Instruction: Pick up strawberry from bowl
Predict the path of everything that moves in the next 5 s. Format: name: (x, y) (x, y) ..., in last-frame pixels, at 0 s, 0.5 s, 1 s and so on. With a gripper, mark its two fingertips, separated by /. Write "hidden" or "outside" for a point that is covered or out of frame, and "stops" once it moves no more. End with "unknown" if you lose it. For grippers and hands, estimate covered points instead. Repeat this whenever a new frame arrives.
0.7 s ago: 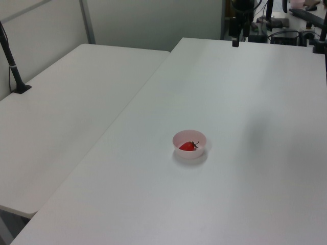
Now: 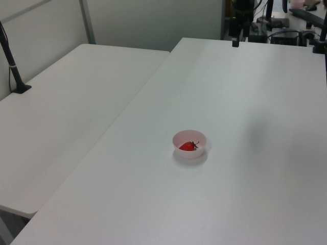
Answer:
red strawberry: (188, 147) (188, 147) (188, 147) (188, 147) (188, 147) (188, 147) (190, 146) (192, 132) (196, 114) (204, 108) (209, 110)
gripper: (246, 37)/(236, 47) (231, 56)/(222, 67) (211, 91)/(202, 104) (194, 118)/(186, 130) (189, 130)/(182, 141) (191, 140)/(185, 152) (194, 145)/(191, 153) (197, 129)/(194, 137) (200, 112)/(198, 119) (210, 106)/(208, 113) (213, 105)/(209, 115)

